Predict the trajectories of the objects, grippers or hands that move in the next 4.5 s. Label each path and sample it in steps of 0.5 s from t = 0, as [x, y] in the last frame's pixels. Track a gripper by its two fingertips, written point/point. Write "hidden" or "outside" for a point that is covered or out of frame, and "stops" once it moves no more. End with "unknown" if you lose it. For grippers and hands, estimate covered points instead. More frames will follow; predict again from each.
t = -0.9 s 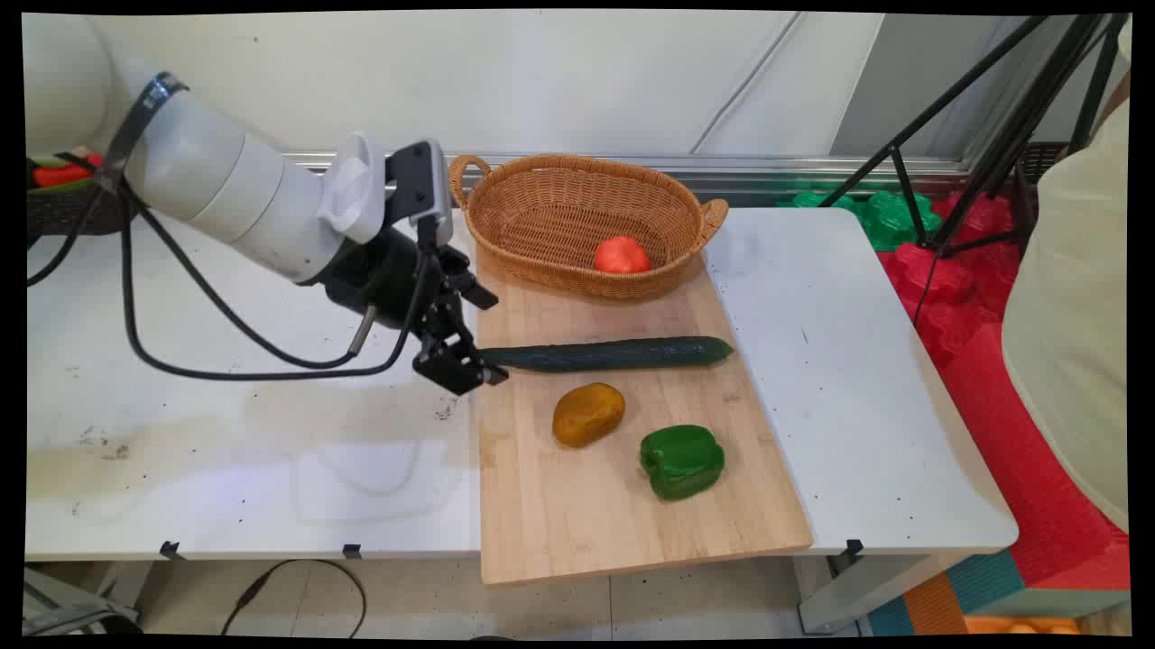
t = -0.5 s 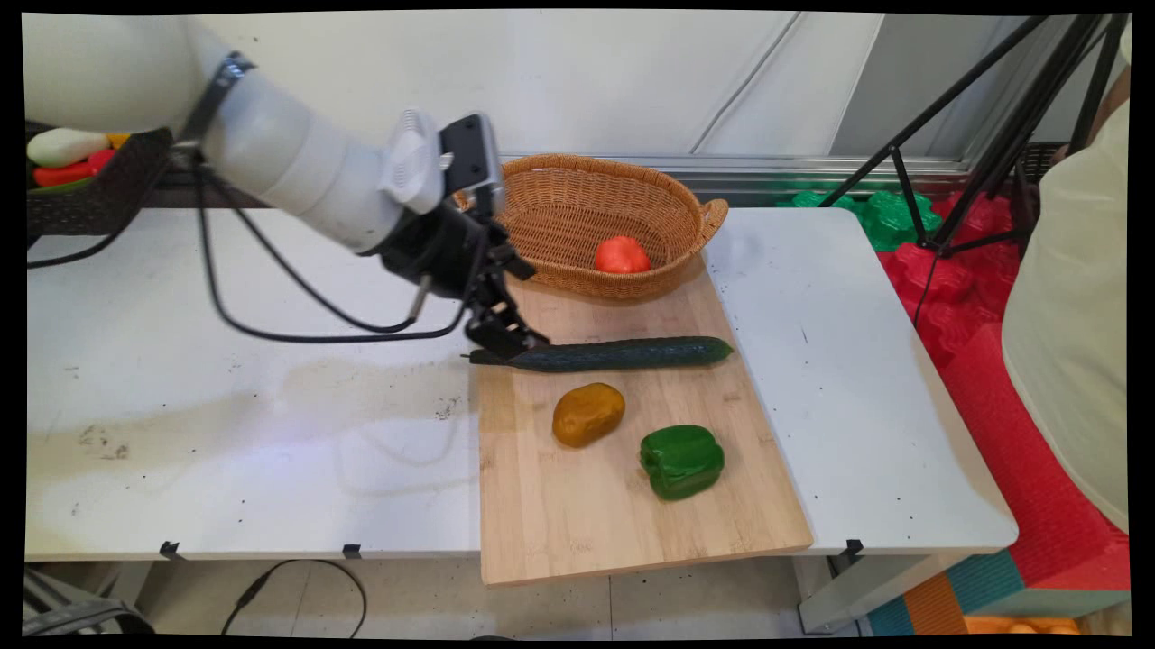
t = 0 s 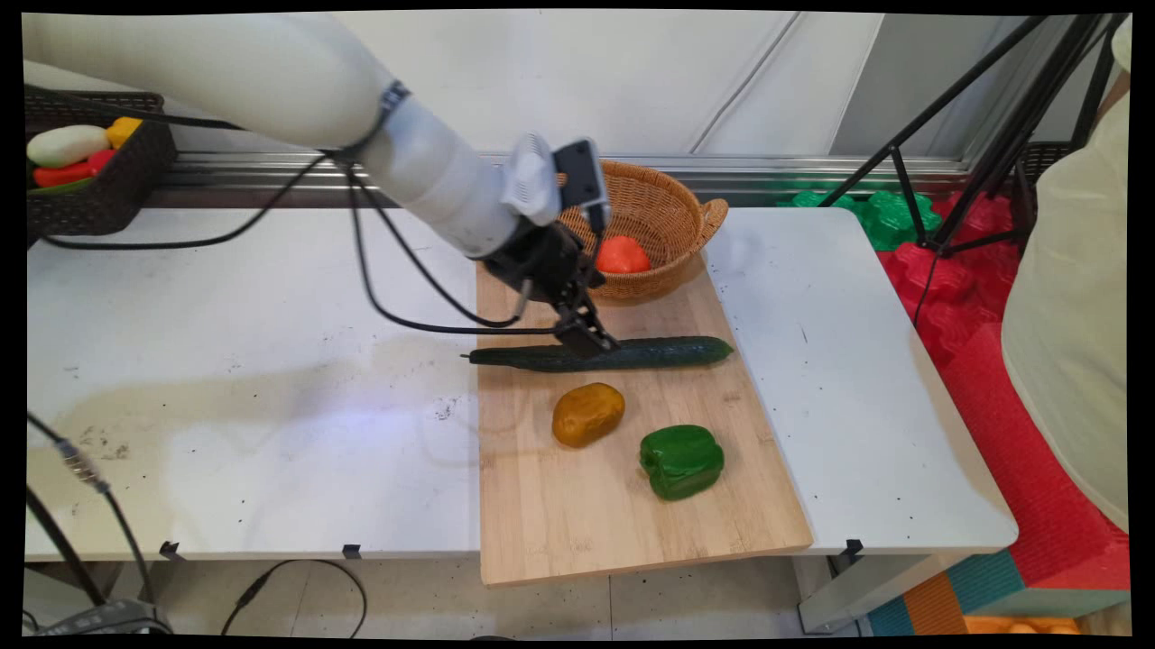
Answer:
long dark green cucumber: [603, 355] [603, 355] [603, 355] [604, 355] [593, 331] [565, 275] [534, 213] [506, 166] [493, 183] [494, 196]
black two-finger robot gripper: [610, 348]/[601, 281] [644, 365]/[638, 302] [661, 372]/[654, 317] [662, 364]/[658, 337] [654, 342]/[651, 315] [626, 283]/[622, 257] [595, 218]/[590, 193] [568, 167]/[562, 143] [554, 182]/[549, 158] [555, 193]/[550, 171]

